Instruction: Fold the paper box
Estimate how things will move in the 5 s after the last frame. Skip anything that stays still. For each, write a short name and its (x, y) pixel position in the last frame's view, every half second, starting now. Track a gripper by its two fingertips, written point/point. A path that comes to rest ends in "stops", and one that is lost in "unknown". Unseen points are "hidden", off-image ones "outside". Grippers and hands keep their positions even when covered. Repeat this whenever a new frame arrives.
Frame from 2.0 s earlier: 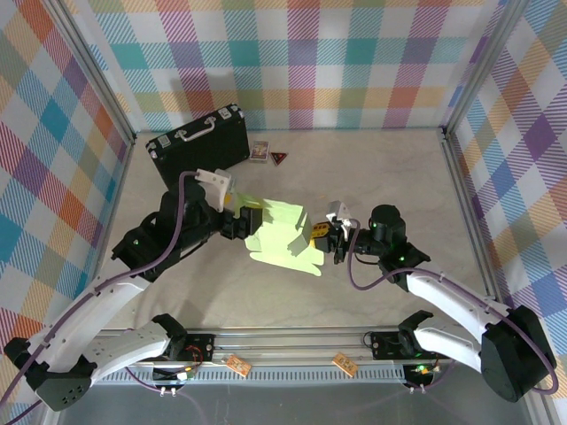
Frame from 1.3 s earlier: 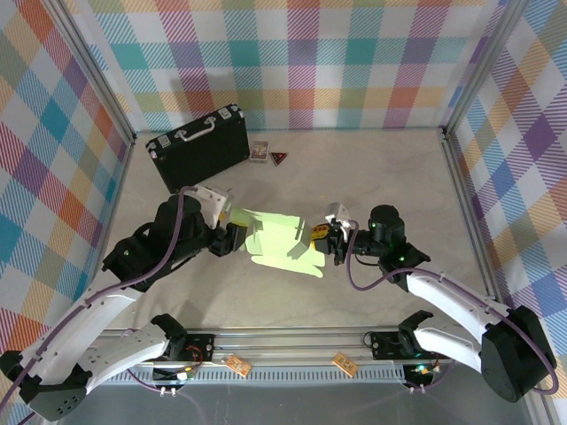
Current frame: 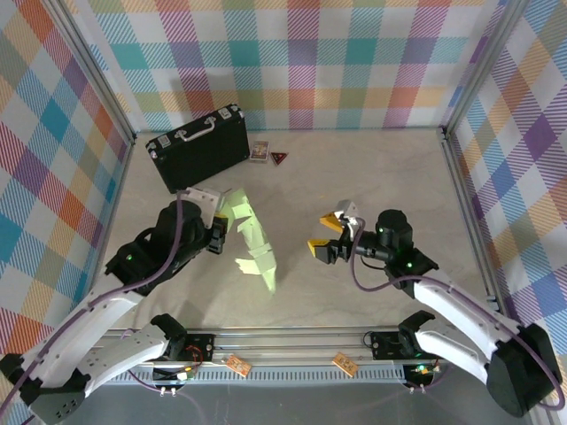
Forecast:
light green paper box: (255, 239) (268, 234) (280, 229) (284, 243) (289, 250) (290, 247) (294, 246) (286, 252) (272, 263) stops
robot's left gripper: (224, 218)/(224, 218) (239, 207)/(239, 207) (245, 209)/(245, 209) (244, 222)/(244, 222) (240, 236)/(240, 236) (242, 234)/(242, 234) (246, 226)/(246, 226) (249, 226)/(249, 226) stops
robot's right gripper: (309, 241)/(321, 221) (323, 208)/(340, 198) (291, 185)/(305, 180) (284, 212)/(290, 198) (287, 230)/(289, 218) (287, 229)/(288, 212) (291, 188)/(295, 173) (290, 214)/(293, 203) (288, 227)/(293, 216) (282, 232)/(291, 223) (284, 242)/(292, 234)

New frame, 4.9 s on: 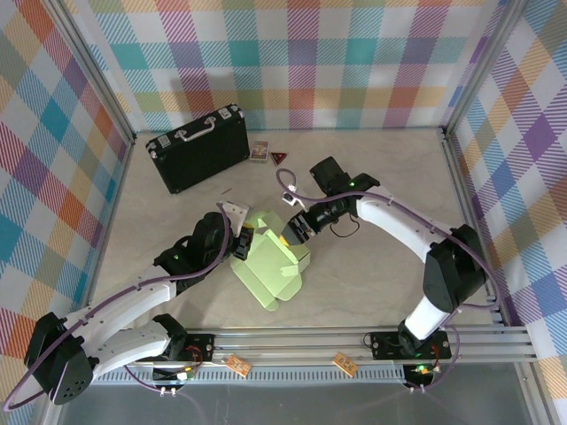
light green paper box: (272, 259) (274, 265) (268, 271) (270, 276) stops
robot's left gripper: (251, 227)/(251, 227) (247, 238)/(247, 238) (241, 247)/(241, 247) (239, 254)/(239, 254) (234, 256)/(244, 257) (213, 247)/(239, 247) (227, 266)/(227, 266) (231, 280)/(231, 280) (236, 279)/(236, 279) (231, 278)/(234, 277) (207, 258)/(217, 254)
robot's right gripper: (283, 240)/(292, 232) (286, 242)/(295, 233) (283, 250)/(290, 242) (282, 253)/(288, 245) stops

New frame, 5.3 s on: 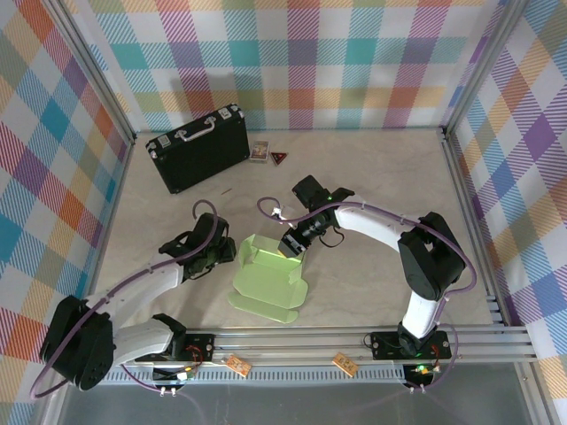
light green paper box: (269, 278) (270, 279) (273, 281) (277, 283) (279, 284) (277, 283) (277, 283) (277, 283) (276, 282) (275, 280) (274, 277)
robot's left gripper: (219, 248)/(229, 247) (234, 247)/(245, 247) (234, 249)/(249, 251) (236, 250)/(251, 255) (233, 250)/(250, 256) (227, 259)/(245, 262) (237, 260)/(254, 265) (242, 262)/(258, 268) (244, 260)/(260, 267) (252, 253)/(267, 261) (255, 252)/(268, 258)

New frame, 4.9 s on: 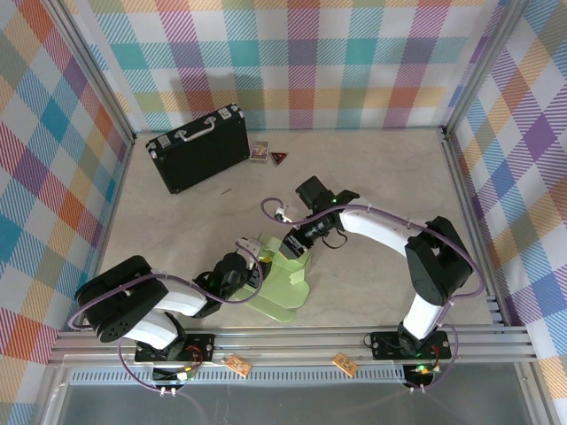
light green paper box: (275, 278) (272, 274) (272, 273) (270, 273) (270, 274) (271, 276) (269, 275) (265, 273) (260, 267) (264, 263) (268, 256)
robot's left gripper: (255, 252)/(268, 259) (254, 248)/(266, 254) (259, 245)/(271, 252) (255, 241)/(268, 248) (266, 237)/(277, 244) (270, 239)/(272, 240) (264, 237)/(265, 238) (251, 238)/(252, 239) (240, 238)/(242, 238) stops
robot's right gripper: (282, 254)/(290, 244) (283, 254)/(291, 242) (281, 256)/(289, 245) (280, 257)/(288, 246) (280, 258)/(287, 247) (281, 257)/(288, 246) (279, 251)/(287, 238) (285, 234)/(300, 214) (301, 258)/(313, 239) (286, 248)/(295, 234) (284, 233)/(290, 226)

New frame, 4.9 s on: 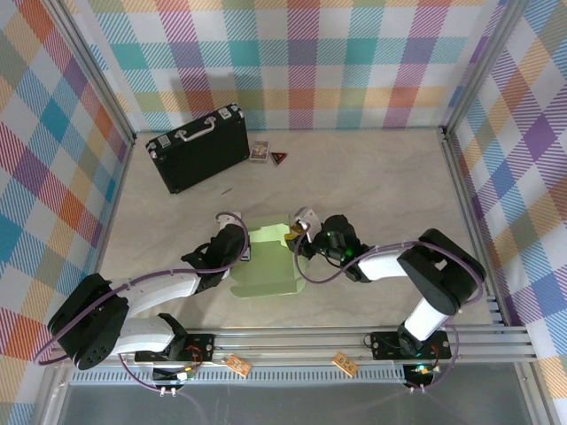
light green paper box: (268, 258) (270, 251) (273, 245) (274, 243) (275, 246) (275, 248) (275, 247) (274, 246) (273, 246) (272, 250) (271, 255)
robot's right gripper: (285, 236)/(292, 229) (284, 224)/(287, 221) (283, 217)/(285, 215) (279, 214)/(283, 211) (281, 210)/(283, 209) (280, 209)/(282, 208) (281, 207)/(282, 206) (281, 205)/(283, 204) (282, 207)/(284, 206) (279, 212)/(289, 207) (282, 230)/(288, 226)

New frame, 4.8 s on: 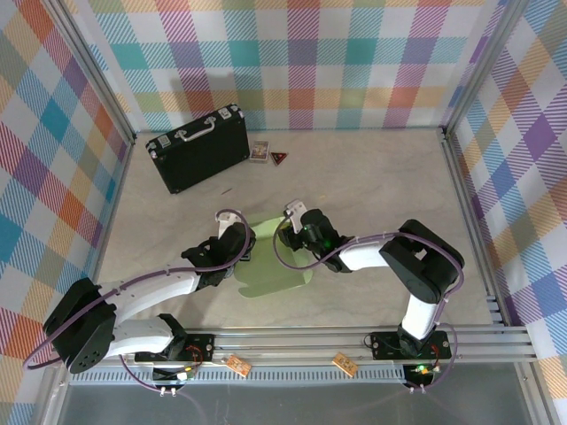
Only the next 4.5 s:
robot's left gripper: (235, 236)/(237, 236) (237, 234)/(238, 234) (236, 233)/(237, 233) (237, 235)/(239, 235) (236, 239)/(237, 239) (243, 239)/(245, 240) (245, 240)/(246, 240) (239, 245)/(259, 248) (228, 249)/(250, 251) (234, 246)/(248, 247)
robot's right gripper: (281, 227)/(290, 222) (285, 225)/(286, 224) (280, 227)/(291, 221) (278, 227)/(294, 215) (286, 232)/(302, 220) (288, 220)/(305, 215) (287, 228)/(297, 226) stops

